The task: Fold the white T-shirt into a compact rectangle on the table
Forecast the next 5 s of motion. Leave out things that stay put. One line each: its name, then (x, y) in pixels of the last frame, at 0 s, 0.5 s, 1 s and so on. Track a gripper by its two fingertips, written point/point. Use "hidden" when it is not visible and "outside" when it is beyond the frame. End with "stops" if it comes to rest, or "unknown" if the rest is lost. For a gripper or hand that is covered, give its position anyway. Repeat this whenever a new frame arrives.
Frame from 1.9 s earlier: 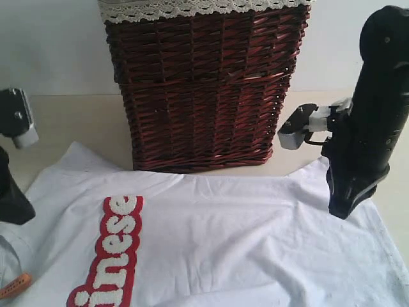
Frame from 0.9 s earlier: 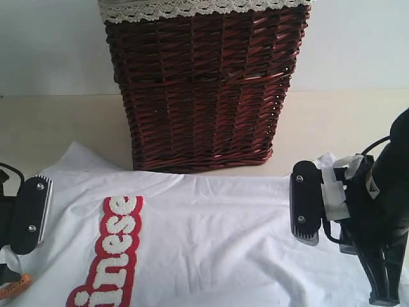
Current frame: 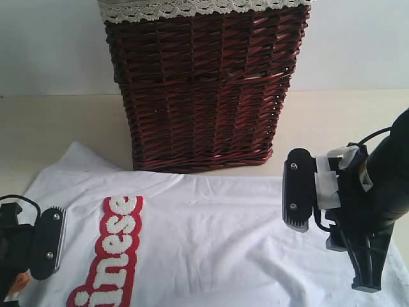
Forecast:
white T-shirt with red lettering: (201, 248) (203, 247) (203, 245) (203, 244) (203, 244) (202, 243) (200, 241) (197, 240) (180, 184) (189, 249) (198, 227)
robot's left gripper: (34, 260)/outside (46, 275)/(46, 278) (31, 268)/(30, 271) (25, 259)/(25, 262) (29, 257)/(28, 260) (29, 258)/(29, 261) (18, 242)/(18, 245) outside outside outside outside
robot's right gripper: (331, 250)/(330, 219) (329, 249)/(328, 218) (335, 265)/(333, 236) (348, 286)/(348, 286) (348, 299)/(344, 249) (345, 288)/(344, 284) (341, 279)/(341, 277) (361, 200)/(360, 199) (408, 143)/outside outside outside

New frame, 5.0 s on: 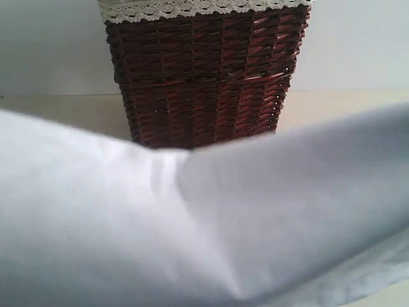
white T-shirt with red lettering: (198, 227) (197, 241) (197, 247) (197, 247) (197, 247) (197, 248) (197, 248) (196, 250) (196, 251) (199, 246) (199, 246)
robot's left gripper: outside outside (6, 140)/(26, 160) (38, 235)/(43, 258) outside outside outside outside (70, 246)/(70, 252) (90, 165)/(112, 204) (85, 213)/(85, 214)
robot's right gripper: outside (350, 193)/(351, 191) (328, 171)/(357, 145) (291, 202)/(315, 173) (307, 230)/(332, 198) (308, 231)/(333, 199) (308, 230)/(334, 199) (308, 230)/(333, 199) (306, 228)/(332, 197) stops

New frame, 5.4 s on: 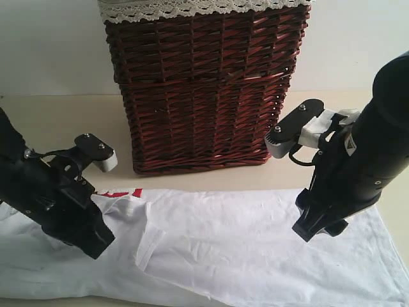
white T-shirt with red lettering: (199, 246) (199, 246) (199, 246) (199, 246) (199, 246) (199, 246) (199, 246) (201, 246) (198, 244) (171, 226) (209, 236)
robot's left gripper: (110, 243)/(110, 243) (102, 174)/(102, 174) outside (18, 261)/(18, 261) (12, 222)/(12, 222) outside outside (20, 252)/(38, 236) (29, 249)/(32, 248) outside/(3, 149) (164, 149)/(169, 147)
robot's right gripper: (304, 229)/(330, 199) (304, 229)/(330, 199) (304, 232)/(331, 202) (302, 233)/(330, 204) (302, 232)/(331, 204) (304, 234)/(332, 206) (303, 234)/(331, 205) (301, 231)/(329, 203) (322, 216)/(352, 187) (390, 199)/(391, 198) (379, 209)/(380, 209)

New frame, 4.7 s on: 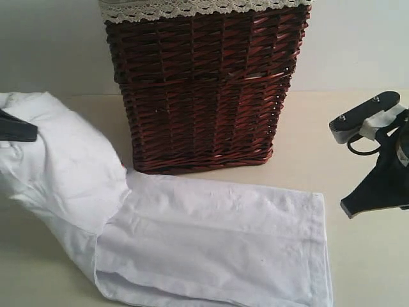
white T-shirt with red lettering: (163, 219) (239, 248) (240, 248) (240, 248) (240, 248) (239, 247) (238, 247) (237, 247) (235, 245) (235, 237) (242, 233)
robot's left gripper: (39, 140)/(42, 136) (240, 178)/(278, 172) (181, 199)/(187, 202) (147, 238)/(161, 248) (140, 255)/(155, 265) (142, 254)/(157, 264) (145, 253)/(160, 262) stops
robot's right gripper: (388, 201)/(389, 201) (386, 190)/(386, 190) (347, 220)/(347, 220) (329, 278)/(331, 278) (308, 274)/(353, 285) (307, 276)/(347, 287) (312, 267)/(331, 273) (317, 276)/(329, 279) (299, 231)/(302, 231) (287, 182)/(290, 183) (289, 176)/(292, 176)

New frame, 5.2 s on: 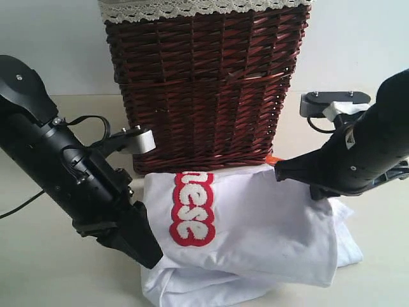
white T-shirt with red lettering: (244, 231) (247, 234) (249, 231) (258, 219) (264, 223) (263, 230) (255, 238) (244, 244) stops
robot's left gripper: (145, 254)/(160, 264) (145, 255)/(160, 264) (145, 255)/(160, 264) (145, 255)/(160, 264) (158, 242)/(174, 250) (193, 271)/(208, 279) (146, 287)/(155, 292) (122, 231)/(132, 231) (132, 224)/(147, 221) (134, 222)/(149, 218) (135, 222)/(150, 218)
robot's right gripper: (312, 194)/(316, 194) (306, 195)/(342, 190) (284, 209)/(312, 205) (292, 145)/(298, 145) (294, 178)/(322, 174) (319, 230)/(320, 229) (279, 252)/(280, 252) (307, 268)/(307, 268) (299, 222)/(333, 210) (299, 213)/(303, 211) (278, 147)/(280, 147)

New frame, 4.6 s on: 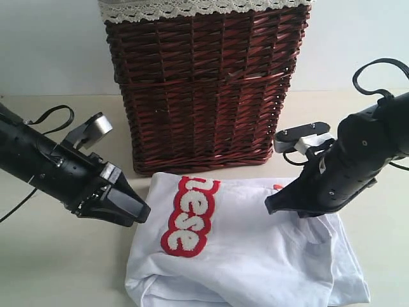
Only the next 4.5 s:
white T-shirt with red lettering: (243, 245) (244, 243) (245, 242) (245, 243) (245, 243) (245, 243) (245, 242) (251, 240) (266, 239) (268, 239)
robot's left gripper: (135, 223)/(150, 219) (136, 223)/(150, 219) (155, 234)/(169, 232) (161, 256)/(176, 259) (161, 256)/(176, 258) (162, 257)/(178, 258) (163, 256)/(178, 258) (162, 258)/(177, 260) (161, 264)/(176, 265) (189, 266)/(204, 266)
robot's right gripper: (300, 212)/(301, 211) (281, 148)/(283, 148) (297, 186)/(328, 176) (294, 284)/(325, 270) (285, 287)/(321, 284) (289, 291)/(326, 299) (295, 255)/(297, 255) (307, 211)/(309, 211) (336, 244)/(361, 243) (317, 210)/(319, 210)

